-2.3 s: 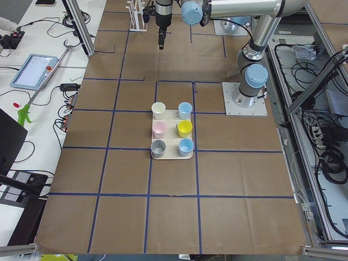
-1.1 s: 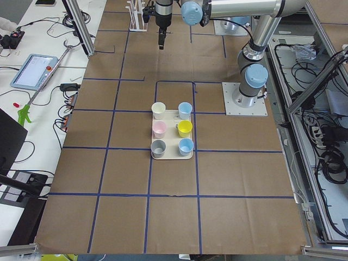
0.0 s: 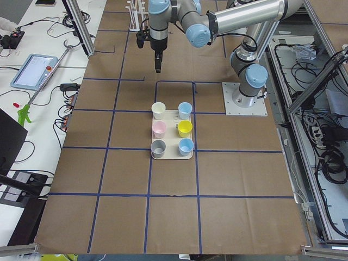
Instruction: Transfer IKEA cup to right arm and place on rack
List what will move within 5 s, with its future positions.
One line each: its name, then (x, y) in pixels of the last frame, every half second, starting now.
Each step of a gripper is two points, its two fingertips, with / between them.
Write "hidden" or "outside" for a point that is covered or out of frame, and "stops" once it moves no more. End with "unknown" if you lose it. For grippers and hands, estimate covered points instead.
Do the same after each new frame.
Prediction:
cream white cup: (158, 110) (158, 110) (158, 110) (158, 110) (158, 110) (158, 110) (157, 111) (152, 100) (145, 84) (138, 55) (134, 30)
robot's left gripper: (159, 72)/(160, 60) (159, 89)/(161, 76) (157, 101)/(158, 88) (159, 107)/(160, 95) (161, 111)/(161, 98) (160, 111)/(161, 101) (158, 106)/(158, 106) (154, 97)/(154, 97) (145, 70)/(145, 70) (141, 42)/(141, 41) (137, 23)/(138, 23)
robot's right gripper: outside (167, 0)/outside (159, 0)/outside outside outside/(152, 3) outside/(152, 7) outside/(157, 10) outside/(161, 9) outside/(163, 11) (159, 1)/(165, 14) (158, 5)/(165, 17)

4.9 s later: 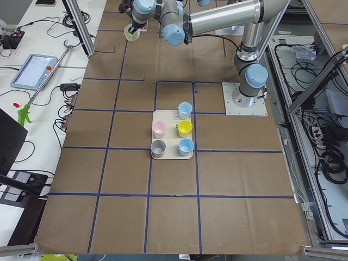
cream white cup: (132, 33) (142, 23) (147, 21) (152, 21) (155, 21) (155, 21) (155, 21) (155, 21) (155, 21) (155, 21) (148, 16)
robot's left gripper: (136, 26)/(136, 26) (146, 19)/(147, 19) (157, 18)/(157, 18) (161, 19)/(162, 19) (162, 19)/(162, 19) (162, 19)/(162, 19) (162, 19)/(162, 19) (162, 19)/(162, 19) (161, 19)/(162, 18) (157, 21)/(165, 16) (149, 30)/(161, 20)
robot's right gripper: (158, 4)/(165, 17) (158, 6)/(165, 18) (157, 7)/(165, 19) (155, 10)/(164, 22) (155, 12)/(164, 23) (154, 12)/(163, 24) (151, 15)/(161, 26) (151, 16)/(160, 26) (151, 17)/(158, 26) (151, 17)/(158, 25) (147, 14)/(154, 23)

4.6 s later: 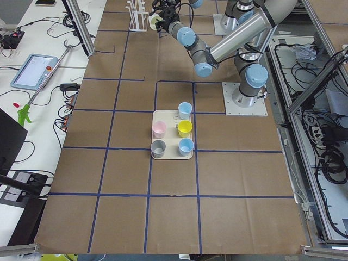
cream white cup: (155, 21) (146, 15) (138, 8) (130, 2) hidden hidden hidden (125, 3) (126, 6) (127, 10) (128, 13)
robot's left gripper: (156, 22)/(165, 16) (148, 32)/(159, 22) (137, 49)/(141, 34) (143, 50)/(144, 38) (161, 46)/(161, 35) (165, 49)/(166, 38) (179, 71)/(180, 59) (187, 88)/(187, 75) (187, 97)/(187, 84) (186, 104)/(186, 92) (188, 110)/(187, 98)
robot's right gripper: (151, 17)/(157, 25) (145, 13)/(152, 22) (133, 0)/(139, 10) outside outside outside outside (123, 1)/outside (125, 2)/outside (125, 3)/outside outside

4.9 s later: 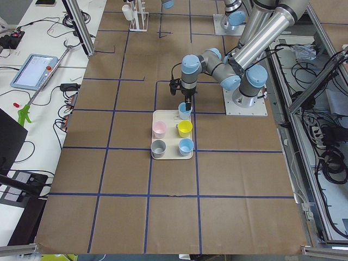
light blue cup: (185, 110) (185, 110) (182, 109) (176, 107) (161, 80) (145, 47) (138, 31) (141, 28) (143, 25) (154, 18) (155, 17)
robot's left gripper: (187, 110)/(187, 97) (186, 112)/(186, 100) (184, 109)/(184, 106) (175, 100)/(175, 100) (158, 75)/(158, 75) (144, 42)/(145, 42) (139, 21)/(140, 21) (142, 21)/(142, 21) (152, 22)/(152, 22) (160, 17)/(160, 17) (163, 15)/(163, 15)
robot's right gripper: (124, 1)/outside outside outside outside outside outside outside/(160, 4) outside/(161, 8) (156, 0)/(163, 14) (154, 4)/(161, 17) (153, 5)/(161, 18)

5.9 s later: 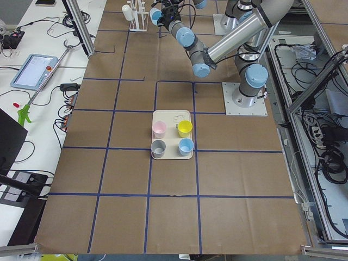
light blue cup: (156, 17) (156, 17) (156, 17) (156, 17) (156, 16) (154, 14) (143, 6) hidden hidden hidden hidden
robot's left gripper: (163, 15)/(163, 15) (163, 15)/(163, 15) (163, 15)/(163, 15) (162, 14)/(163, 14) (157, 16)/(167, 12) (150, 24)/(163, 16) (137, 41)/(147, 29) (134, 54)/(137, 41) (150, 55)/(151, 43) (158, 48)/(159, 38) (159, 48)/(159, 37)
robot's right gripper: (152, 8)/(160, 21) (151, 9)/(159, 22) (151, 10)/(158, 21) (151, 12)/(157, 21) (151, 11)/(157, 21) (148, 9)/(154, 18) outside/(143, 7) outside outside outside outside

